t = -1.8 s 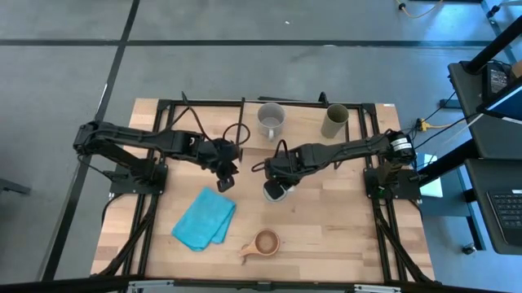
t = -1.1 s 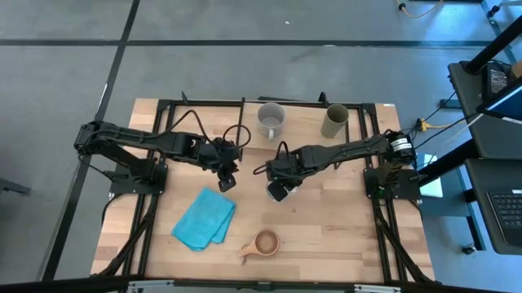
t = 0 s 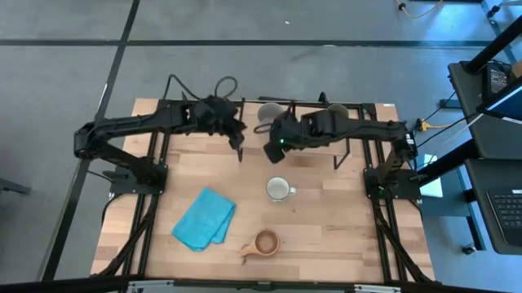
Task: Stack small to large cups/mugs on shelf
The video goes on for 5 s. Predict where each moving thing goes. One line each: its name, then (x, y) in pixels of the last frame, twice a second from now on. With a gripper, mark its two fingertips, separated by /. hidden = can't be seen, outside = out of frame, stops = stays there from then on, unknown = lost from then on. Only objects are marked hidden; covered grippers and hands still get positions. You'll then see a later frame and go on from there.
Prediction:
robot's left gripper: (244, 124)/(246, 126) (252, 118)/(254, 120) (258, 118)/(260, 120) (255, 121)/(257, 123) (253, 132)/(254, 135) (249, 162)/(250, 165) (246, 176)/(247, 178) (249, 181)/(250, 183) (257, 186)/(258, 188) stops
robot's right gripper: (280, 140)/(282, 139) (283, 130)/(285, 129) (284, 128)/(286, 127) (286, 127)/(288, 126) (291, 157)/(292, 155) (297, 178)/(299, 176) (301, 184)/(303, 183) (296, 183)/(297, 182) stops

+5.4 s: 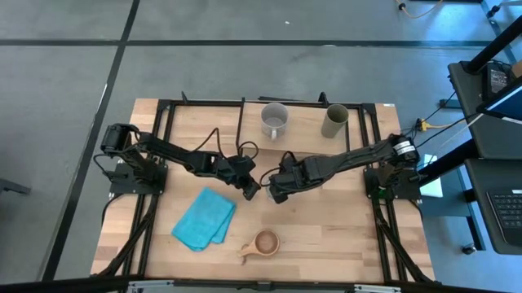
white patterned enamel mug: (278, 189) (277, 189) (274, 190) (271, 192) stops
robot's right gripper: (291, 185)/(291, 185) (289, 191)/(289, 191) (284, 198)/(284, 198) (278, 203)/(278, 203) (281, 204)/(282, 203) (286, 201)/(288, 199) (280, 203)/(281, 202) (276, 206)/(278, 204) (276, 206)/(277, 204) (281, 211)/(283, 209) (280, 212)/(281, 210)

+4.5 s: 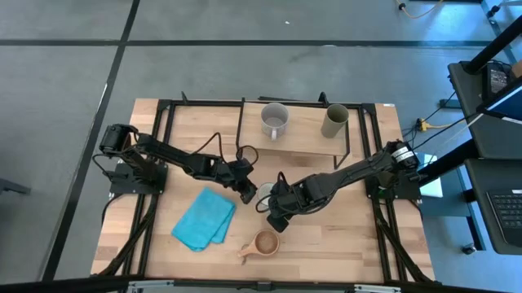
robot's right gripper: (281, 211)/(283, 209) (280, 212)/(281, 210) (272, 214)/(273, 212) (273, 214)/(274, 212) (282, 211)/(283, 209) (285, 200)/(287, 198) (280, 190)/(282, 188) (274, 184)/(279, 178) (277, 189)/(283, 183) stops

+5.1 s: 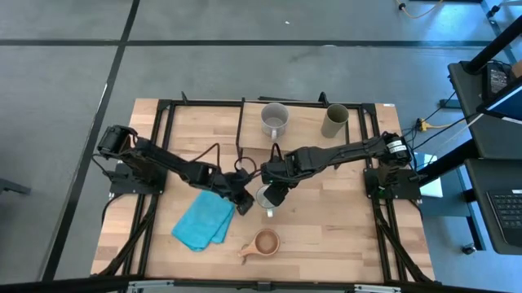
white patterned enamel mug: (268, 198) (270, 195) (270, 195) (271, 195) (271, 195) (271, 196) (271, 197) (272, 198) (276, 193) (279, 181) (287, 165)
robot's right gripper: (278, 189)/(284, 182) (278, 188)/(284, 182) (279, 194)/(284, 187) (278, 194)/(283, 188) (275, 191)/(278, 187) (275, 191)/(278, 187) (276, 188)/(277, 188) (280, 188)/(280, 188) (283, 184)/(283, 184) (287, 170)/(287, 170) (296, 156)/(296, 156)

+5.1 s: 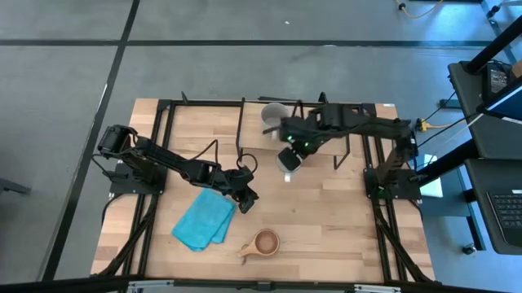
white patterned enamel mug: (289, 162) (295, 140) (299, 134) (308, 135) (315, 145) (310, 140) (309, 138) (306, 137) stops
robot's left gripper: (258, 195)/(259, 198) (257, 195)/(259, 197) (257, 195)/(258, 197) (257, 193)/(258, 195) (257, 189)/(259, 191) (258, 187)/(259, 190) (258, 187)/(259, 190) (272, 183)/(273, 186) (274, 174)/(275, 177) stops
robot's right gripper: (297, 152)/(297, 152) (305, 129)/(305, 129) (307, 126)/(307, 126) (317, 128)/(317, 128) (324, 137)/(324, 137) (320, 131)/(320, 131) (318, 129)/(318, 129) (317, 129)/(317, 129) (315, 127)/(315, 127) (314, 126)/(316, 125) (313, 124)/(316, 122)

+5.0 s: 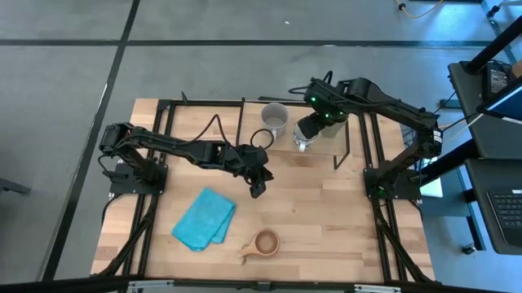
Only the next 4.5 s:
robot's left gripper: (272, 175)/(273, 178) (273, 175)/(273, 178) (283, 171)/(284, 174) (287, 145)/(287, 147) (284, 112)/(285, 114) (275, 102)/(276, 105) (291, 93)/(291, 96) (305, 86)/(305, 89) (307, 92)/(307, 94) (307, 92)/(307, 94)
robot's right gripper: (313, 124)/(316, 122) (308, 112)/(312, 109) (315, 133)/(318, 131) (313, 149)/(317, 147) (317, 160)/(319, 160) (320, 168)/(323, 167) (321, 167)/(324, 167) (322, 167)/(325, 168) (324, 164)/(327, 164) (323, 156)/(325, 157)

